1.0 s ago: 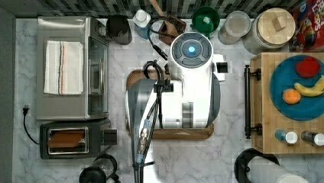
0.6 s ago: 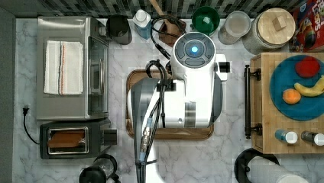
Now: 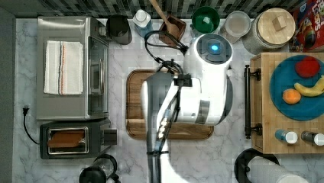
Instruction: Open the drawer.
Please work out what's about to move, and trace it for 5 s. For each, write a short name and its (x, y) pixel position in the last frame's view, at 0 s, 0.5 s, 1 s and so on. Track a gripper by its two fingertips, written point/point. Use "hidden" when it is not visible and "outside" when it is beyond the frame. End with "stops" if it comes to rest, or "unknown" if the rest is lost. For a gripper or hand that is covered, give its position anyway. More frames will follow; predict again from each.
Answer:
wooden drawer with black handle: (277, 102) (277, 102) (277, 102) (277, 102) (277, 102) (277, 102) (277, 102) (277, 102) (277, 102) (277, 102) (270, 102)
gripper: (196, 97)/(173, 84) (217, 96)/(194, 89) (239, 91)/(215, 87) (248, 85)/(224, 85) (257, 88)/(233, 89) (263, 95)/(239, 95) (261, 99)/(238, 98) (254, 101)/(233, 101) (252, 102)/(231, 100) (252, 101)/(231, 98) (245, 100)/(224, 97)

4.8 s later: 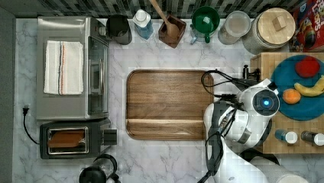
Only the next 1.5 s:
wooden drawer with black handle: (276, 102) (262, 102) (247, 102) (236, 103)
gripper: (250, 101)/(229, 98) (230, 100)/(209, 97) (205, 98)/(184, 98) (203, 98)/(183, 98)

